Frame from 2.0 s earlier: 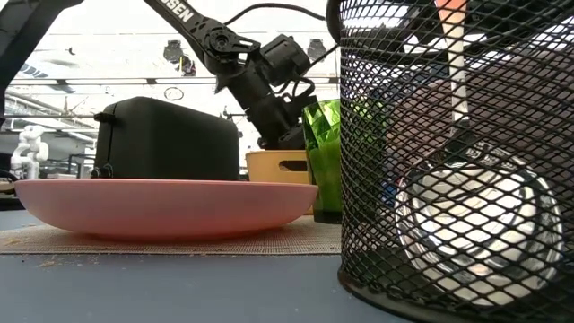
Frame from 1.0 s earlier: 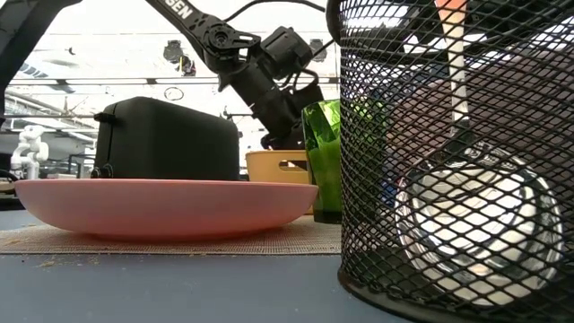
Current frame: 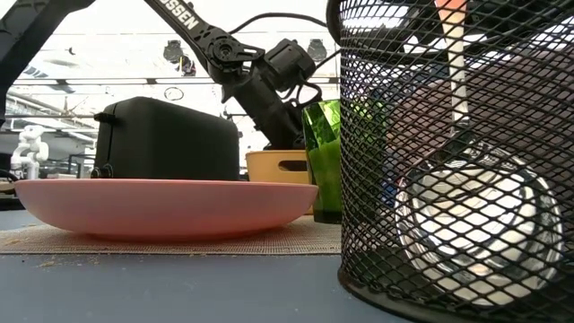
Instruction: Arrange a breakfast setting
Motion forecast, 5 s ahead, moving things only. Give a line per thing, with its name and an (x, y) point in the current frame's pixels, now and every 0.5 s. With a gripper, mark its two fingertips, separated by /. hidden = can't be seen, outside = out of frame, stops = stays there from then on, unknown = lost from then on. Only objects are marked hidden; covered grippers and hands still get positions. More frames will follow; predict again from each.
reddish-brown food piece: hidden hidden hidden (305, 98) (312, 66) (319, 41) stops
robot's left gripper: (312, 180)/(328, 182) (309, 174)/(323, 176) (306, 140)/(319, 138) (299, 85)/(311, 83) (309, 43)/(320, 39) (311, 22)/(324, 20) (313, 19)/(324, 18) (313, 19)/(324, 20) (313, 19)/(323, 20) (313, 19)/(325, 20) (310, 20)/(327, 15)
robot's right gripper: (372, 3)/(346, 46) (372, 3)/(346, 46) (371, 0)/(346, 46) outside/(350, 55) (349, 7)/(350, 68) (342, 20)/(349, 75) (326, 9)/(330, 66) (312, 13)/(314, 66) (311, 22)/(313, 60) (311, 22)/(313, 61) (310, 28)/(314, 62)

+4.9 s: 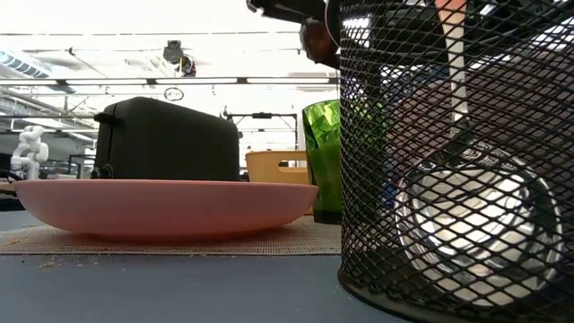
reddish-brown food piece: (319, 41) (320, 57) (321, 47) (323, 36) (324, 28) (324, 27) (324, 27) (320, 22) (292, 19) (228, 54) (215, 132)
robot's left gripper: (310, 20)/(328, 15) (304, 21)/(319, 12) (305, 26)/(323, 4) (310, 26)/outside (315, 21)/outside (318, 16)/outside (318, 15)/outside (317, 16)/outside (288, 1)/outside (226, 34)/(232, 22) (210, 120)/(219, 115)
robot's right gripper: (311, 26)/(314, 62) (312, 53)/(315, 77) (321, 51)/(313, 58) (321, 40)/(312, 46) (319, 31)/(312, 38) (319, 32)/(312, 38) (320, 31)/(312, 38) (322, 30)/(311, 39) (322, 34)/(311, 43) stops

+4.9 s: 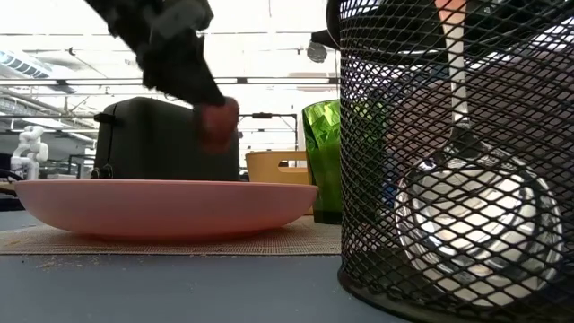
reddish-brown food piece: (216, 125) (209, 161) (205, 170) (204, 179) stops
robot's left gripper: (213, 108)/(222, 102) (202, 149)/(212, 145) (196, 159)/(206, 156) (197, 167)/(206, 168) (199, 166)/(209, 166) (199, 166)/(209, 165) (198, 166)/(211, 165) (196, 167)/(214, 163) (198, 165)/(216, 160) (216, 146)/(234, 135) (238, 105)/(256, 80)

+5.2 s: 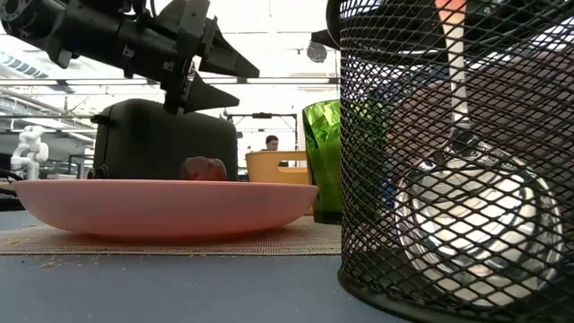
metal spoon with orange handle: (473, 179) (473, 179) (473, 179) (473, 179) (473, 179) (473, 179) (473, 179) (473, 179) (473, 179) (461, 179) (484, 175)
robot's right gripper: (323, 35)/(311, 43) outside/(312, 23) outside outside outside/(408, 9) outside/(413, 57) outside/(409, 63) outside/(413, 45) outside/(418, 31) (425, 10)/(422, 19) (424, 13)/(423, 17)

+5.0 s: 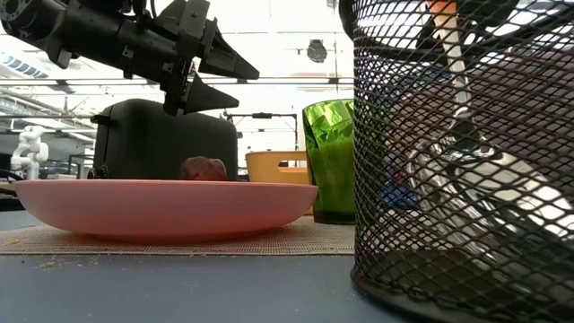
metal spoon with orange handle: (484, 175) (472, 93) hidden hidden hidden hidden hidden hidden hidden hidden hidden
robot's left gripper: (239, 102)/(258, 75) (239, 102)/(258, 75) (239, 102)/(258, 75) (240, 102)/(258, 75) (248, 83)/(264, 42) (271, 11)/outside outside outside outside outside outside
robot's right gripper: (424, 13)/(423, 17) outside outside outside outside outside outside outside outside outside outside

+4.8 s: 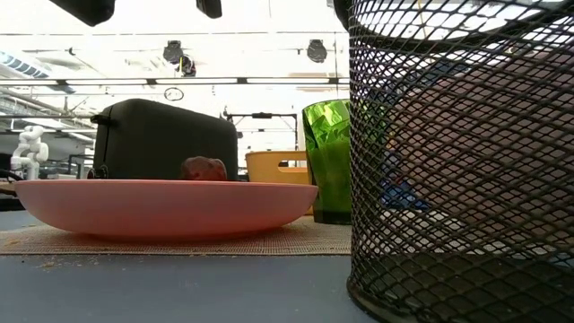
metal spoon with orange handle: hidden hidden hidden hidden hidden hidden (218, 2) (217, 5) (217, 7) (212, 7) (202, 3)
robot's right gripper: outside outside outside outside outside outside outside outside/(244, 7) outside/(229, 9) outside/(228, 18) outside/(232, 2)

